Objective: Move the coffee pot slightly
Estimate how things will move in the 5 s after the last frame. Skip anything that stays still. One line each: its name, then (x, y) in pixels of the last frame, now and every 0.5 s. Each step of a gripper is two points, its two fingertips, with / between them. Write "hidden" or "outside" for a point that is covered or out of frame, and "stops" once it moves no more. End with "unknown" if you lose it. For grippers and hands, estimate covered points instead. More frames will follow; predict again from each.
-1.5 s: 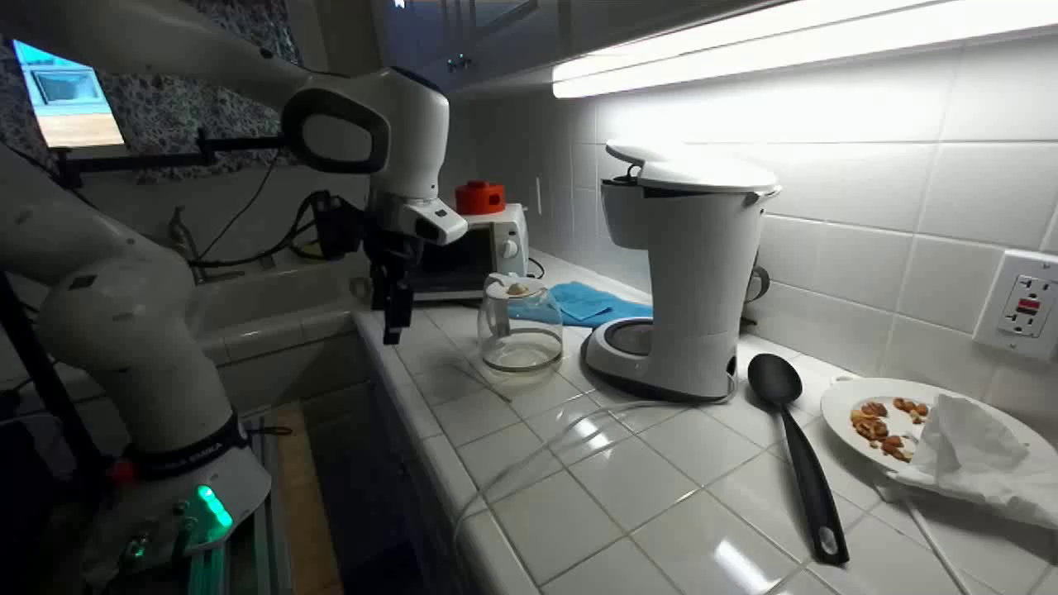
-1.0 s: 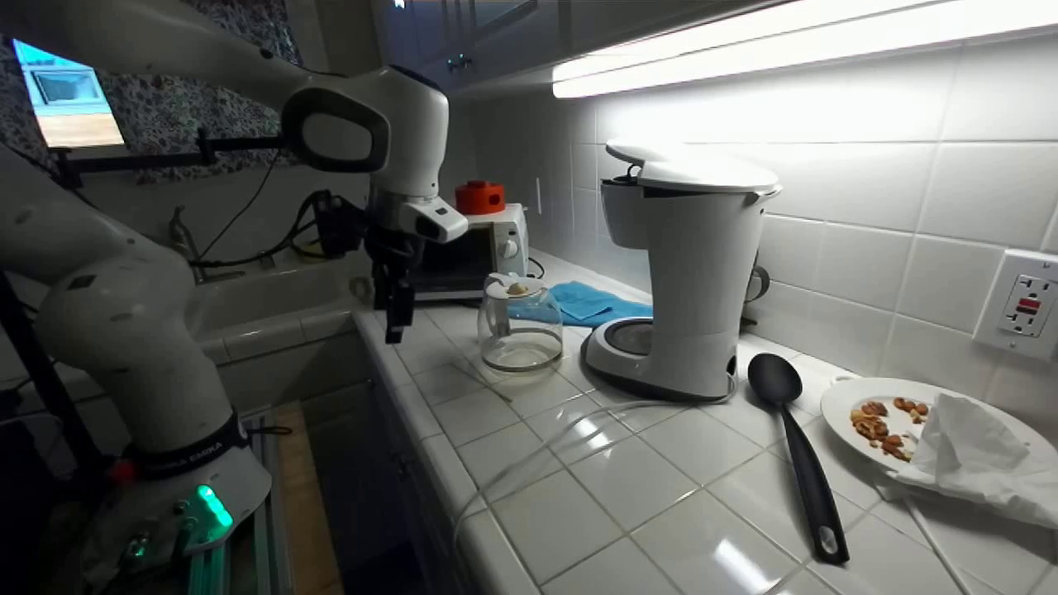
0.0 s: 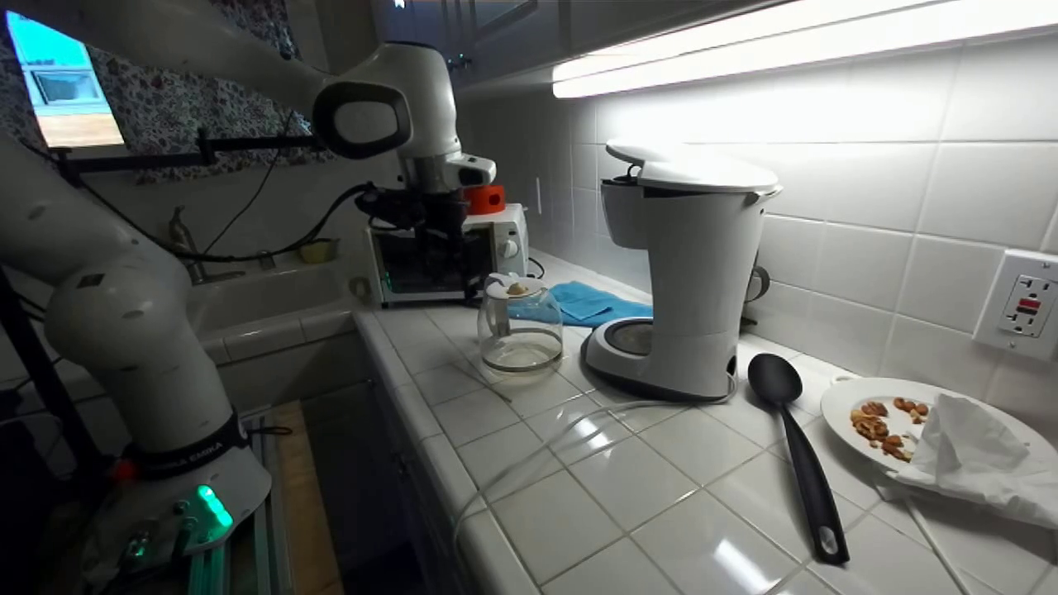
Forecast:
gripper: (470, 297)/(441, 282) (480, 288)/(461, 271) (470, 286)/(467, 266) (471, 285)/(480, 263) (472, 293)/(486, 272) (476, 296)/(494, 274) (483, 302)/(501, 280) (491, 301)/(503, 287) (494, 298)/(501, 290) (488, 296)/(494, 288) (467, 294)/(471, 286)

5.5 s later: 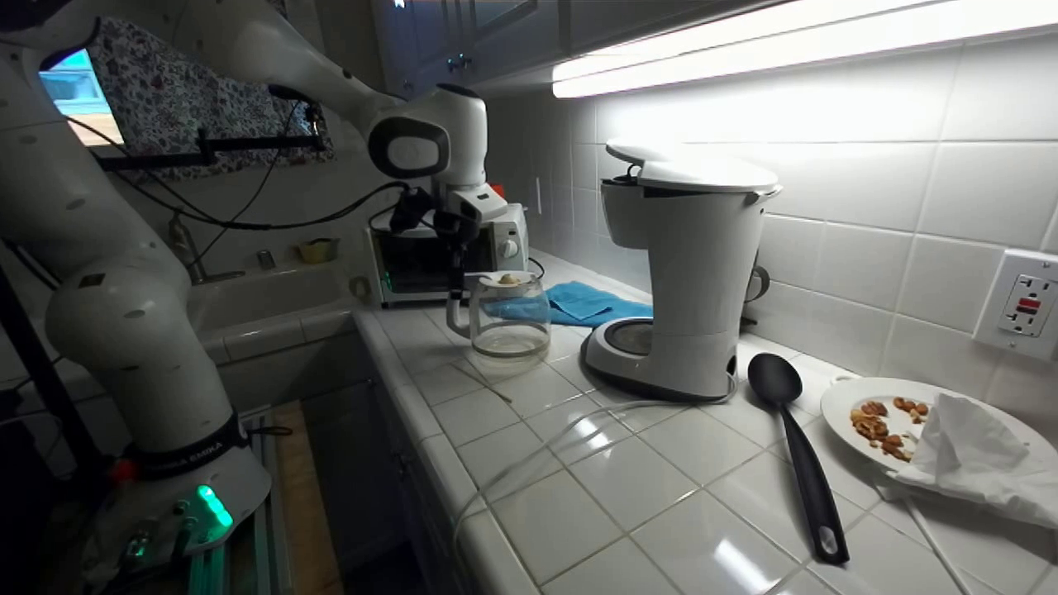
gripper: (457, 300)/(458, 291) (450, 309)/(447, 300) (444, 317)/(437, 309) (441, 324)/(431, 315) (439, 327)/(429, 319) (442, 329)/(431, 320) (450, 330)/(438, 321) (460, 332)/(446, 321) (467, 346)/(438, 322) (467, 320)/(438, 298) (453, 286)/(439, 266)

